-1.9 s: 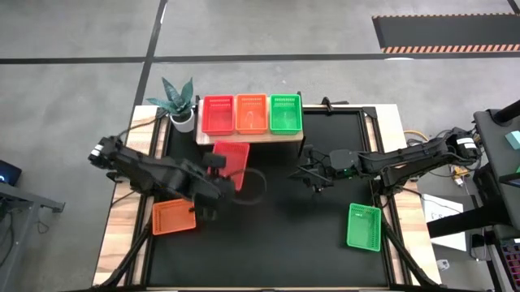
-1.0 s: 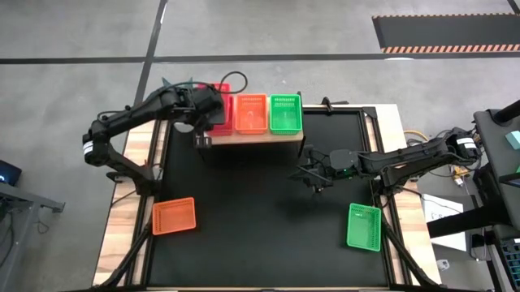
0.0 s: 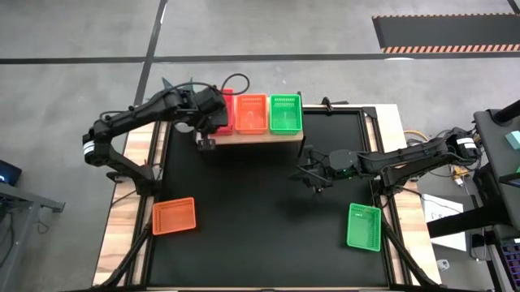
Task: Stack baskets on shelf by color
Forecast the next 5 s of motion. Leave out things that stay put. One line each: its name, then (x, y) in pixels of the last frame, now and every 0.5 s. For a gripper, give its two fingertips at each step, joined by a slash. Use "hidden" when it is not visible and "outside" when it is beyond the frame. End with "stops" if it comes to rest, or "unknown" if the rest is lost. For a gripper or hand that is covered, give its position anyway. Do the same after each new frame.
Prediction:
left gripper: (214, 125)/(216, 129) (214, 125)/(216, 131) (214, 124)/(216, 134) (216, 124)/(218, 135) (231, 144)/(230, 156) (246, 173)/(242, 185) (245, 181)/(240, 192) stops
right gripper: (288, 177)/(289, 175) (288, 177)/(289, 175) (288, 177)/(289, 175) (288, 178)/(290, 176) (289, 183)/(290, 180) (293, 194)/(294, 191) (302, 208)/(301, 204) (311, 215)/(308, 210) (326, 226)/(323, 216) (343, 242)/(340, 230) (350, 243)/(349, 234)

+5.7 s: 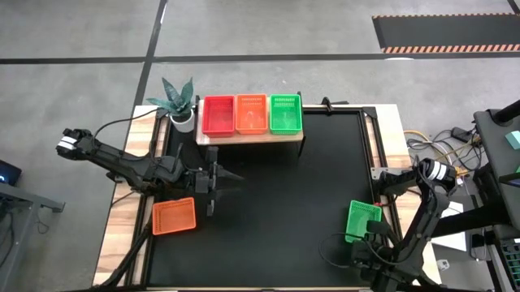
green plastic basket: (362, 224) (355, 217) (331, 211) (304, 198) (296, 157) (289, 119) (286, 107) (284, 111) stops
left gripper: (245, 178)/(243, 190) (244, 177)/(243, 188) (244, 176)/(242, 187) (238, 173)/(237, 183) (223, 164)/(224, 174) (210, 157)/(213, 167) (210, 157)/(213, 168) (210, 157)/(213, 168) (211, 158)/(213, 168) (212, 159)/(214, 169) (215, 160)/(217, 170)
right gripper: (361, 244)/(362, 240) (355, 237)/(356, 233) (334, 233)/(334, 229) (307, 221)/(307, 217) (297, 178)/(297, 174) (288, 139)/(288, 135) (287, 126)/(287, 122) (285, 130)/(285, 125) (284, 132)/(284, 125) (286, 130)/(286, 120) (285, 141)/(284, 130)

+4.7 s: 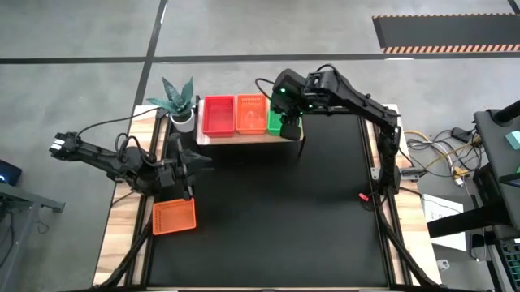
orange plastic basket: (174, 216) (174, 216) (174, 216) (174, 216) (174, 216) (173, 215) (172, 212) (203, 210) (257, 163) (255, 127) (253, 106)
left gripper: (213, 159)/(214, 169) (216, 160)/(218, 171) (231, 180)/(231, 190) (207, 200)/(213, 209) (186, 213)/(197, 219) (188, 214)/(195, 218) (189, 215)/(193, 217) (201, 222)/(204, 225) (240, 176)/(243, 179) (246, 142)/(248, 145) (249, 122)/(250, 126)
right gripper: (287, 130)/(287, 118) (283, 149)/(282, 138) (286, 183)/(286, 173) (289, 192)/(291, 181) stops

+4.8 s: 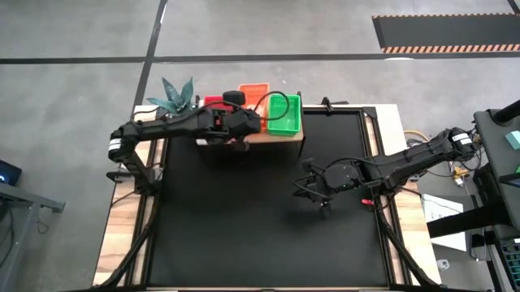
orange plastic basket: (253, 105) (253, 109) (253, 112) (253, 112) stops
left gripper: (249, 121)/(250, 125) (249, 124)/(250, 128) (249, 126)/(250, 131) (245, 132)/(246, 139) (240, 138)/(242, 146) (236, 135)/(239, 144) (234, 132)/(236, 141) (233, 133)/(235, 142) (250, 133)/(248, 141) (248, 122)/(248, 132) (249, 123)/(249, 132)
right gripper: (292, 194)/(294, 184) (292, 194)/(294, 184) (292, 194)/(294, 184) (290, 168)/(293, 154) (288, 142)/(291, 124) (292, 135)/(295, 120) (296, 134)/(299, 122) (293, 132)/(297, 122) (295, 143)/(299, 133) (300, 158)/(302, 148) (301, 161)/(303, 151)

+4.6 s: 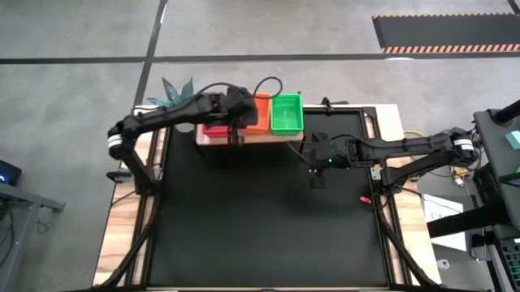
left gripper: (246, 119)/(247, 130) (249, 124)/(250, 133) (248, 130)/(249, 136) (247, 134)/(248, 138) (247, 134)/(249, 138) (240, 139)/(241, 142) (227, 149)/(228, 151) (215, 158)/(215, 160) (205, 161)/(205, 163) (201, 162)/(201, 164) (202, 168)/(202, 170)
right gripper: (301, 161)/(303, 151) (301, 161)/(303, 151) (301, 161)/(303, 151) (301, 161)/(303, 151) (301, 161)/(303, 151) (301, 159)/(302, 151) (300, 157)/(301, 151) (299, 155)/(300, 151) (310, 156)/(310, 153) (324, 156)/(324, 154) (331, 157)/(331, 156)

